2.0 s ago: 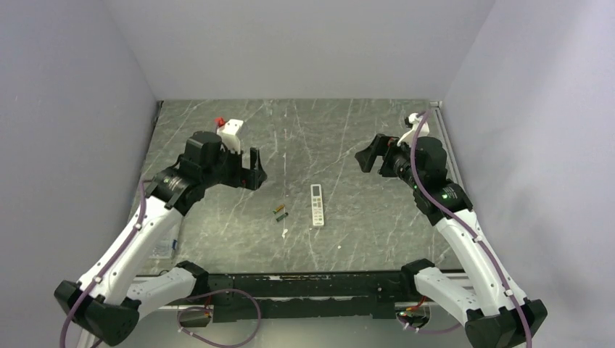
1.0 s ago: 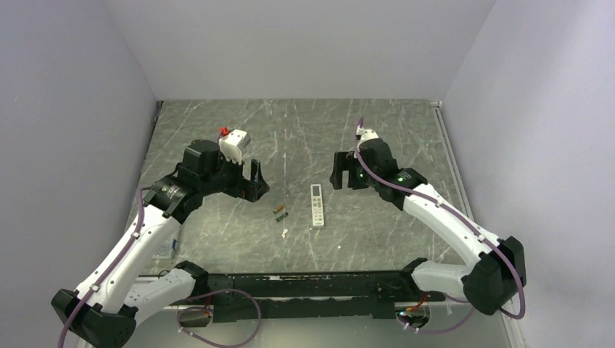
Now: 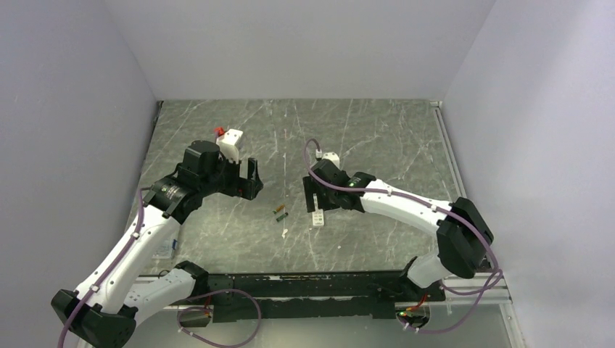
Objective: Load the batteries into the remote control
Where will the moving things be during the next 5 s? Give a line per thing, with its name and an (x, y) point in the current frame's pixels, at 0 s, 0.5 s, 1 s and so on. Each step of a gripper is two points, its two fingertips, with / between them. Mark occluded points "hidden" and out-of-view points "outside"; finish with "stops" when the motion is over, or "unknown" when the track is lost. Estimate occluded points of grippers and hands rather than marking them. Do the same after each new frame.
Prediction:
white remote control: (317, 206) (317, 206) (317, 206) (317, 206) (317, 206) (317, 206) (317, 206) hidden (302, 203) (299, 208) (292, 213)
robot's left gripper: (236, 177)/(262, 184) (235, 177)/(262, 184) (235, 177)/(261, 184) (235, 178)/(261, 185) (234, 178)/(260, 185) (234, 178)/(260, 185) (234, 178)/(260, 185) (236, 179)/(262, 186) (250, 188)/(274, 190) (263, 196)/(281, 190) (270, 201)/(283, 192)
robot's right gripper: (310, 205)/(333, 201) (311, 214)/(331, 211) (311, 218)/(328, 216) (312, 218)/(324, 216) (313, 217)/(324, 216) (313, 219)/(324, 218) (313, 218)/(323, 217) (311, 216)/(321, 214) (309, 221)/(317, 216) (310, 226)/(316, 219) (304, 231)/(309, 222)

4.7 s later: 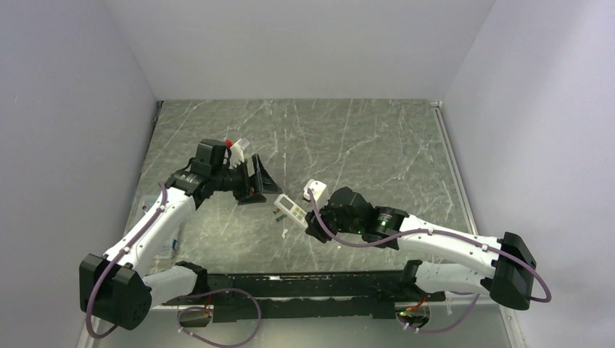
robot's left gripper: (266, 199)/(282, 190) (271, 206)/(282, 198) (273, 208)/(280, 202) (275, 206)/(278, 204) (276, 207)/(278, 205) (275, 204)/(277, 202) (274, 205)/(276, 201) (274, 207)/(275, 202) (273, 205)/(274, 201) stops
robot's right gripper: (307, 230)/(312, 221) (302, 232)/(306, 222) (299, 232)/(303, 221) (299, 232)/(304, 221) (300, 233)/(308, 215) (302, 228)/(313, 205) (301, 229)/(307, 209) (299, 225)/(304, 200) (295, 223)/(299, 199) (295, 219)/(298, 198) (295, 216)/(297, 200)

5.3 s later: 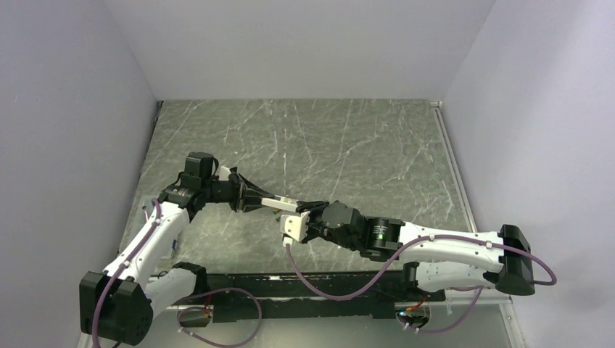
white remote control: (288, 206) (288, 203) (294, 201) (301, 201) (310, 197) (307, 201) (300, 205) (294, 208) (288, 203) stops
robot's left gripper: (272, 201)/(274, 196) (273, 199)/(274, 194) (274, 201)/(277, 187) (273, 202)/(279, 178) (267, 197)/(278, 182) (261, 190)/(273, 188) (265, 194)/(273, 195) (267, 199)/(273, 201) stops
robot's right gripper: (296, 211)/(297, 203) (297, 208)/(298, 200) (302, 206)/(304, 199) (309, 207)/(311, 200) (318, 205)/(320, 199) (314, 209)/(316, 203) (309, 214)/(310, 209) (299, 211)/(299, 209) (293, 206)/(293, 204) stops

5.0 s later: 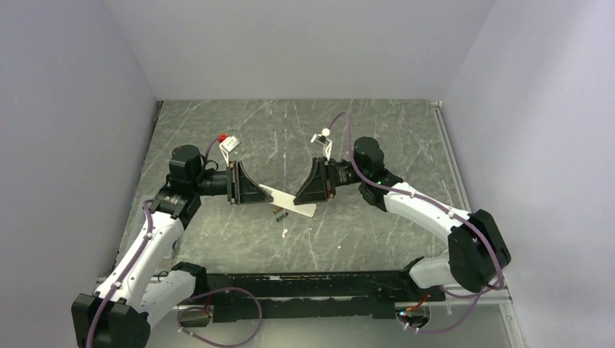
white remote control: (287, 201) (286, 198) (285, 194) stops
white battery cover: (305, 208) (304, 204) (304, 199) (303, 194) stops
robot's right gripper: (294, 201)/(294, 199) (313, 196)/(313, 189) (327, 188)/(332, 182) (325, 191)/(329, 189) (313, 194)/(317, 193) (308, 191)/(311, 190) stops

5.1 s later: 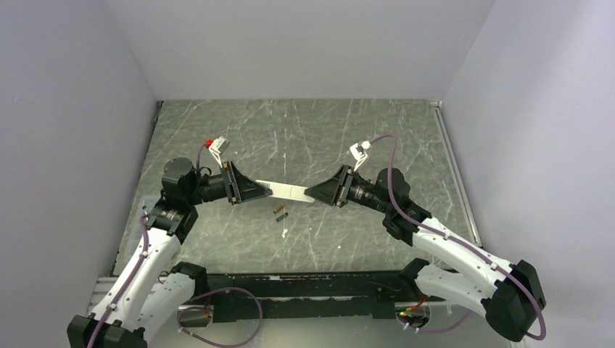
white battery cover: (304, 194) (304, 193) (306, 193) (307, 193) (309, 192) (311, 191) (320, 188) (335, 189) (343, 191) stops
robot's right gripper: (305, 191)/(308, 190) (307, 195)/(310, 194) (310, 195)/(312, 194) (313, 196)/(313, 196) (314, 196)/(314, 195) (317, 197)/(317, 197) (325, 189)/(325, 189) (336, 192)/(336, 192) (343, 193)/(344, 193) stops

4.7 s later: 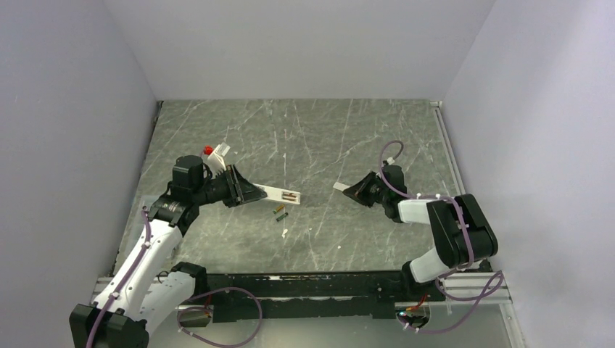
white remote control: (276, 194) (276, 194) (277, 198) (279, 208) (281, 218) (281, 225) (281, 229) (281, 234) stops
robot's left gripper: (263, 195)/(265, 193) (263, 195)/(265, 193) (263, 195)/(265, 194) (265, 201)/(267, 199) (268, 212)/(270, 210) (270, 223)/(272, 220) (271, 228)/(274, 225) (264, 239)/(274, 228) (259, 241)/(273, 228) (253, 239)/(268, 226) (247, 227)/(263, 216)
robot's right gripper: (345, 191)/(345, 191) (342, 190)/(348, 195) (346, 182)/(353, 187) (344, 180)/(353, 183) (330, 191)/(342, 189) (326, 198)/(338, 194) (326, 201)/(338, 197) (325, 207)/(336, 202) (322, 210)/(333, 205) (308, 212)/(320, 206) (297, 211)/(306, 203)

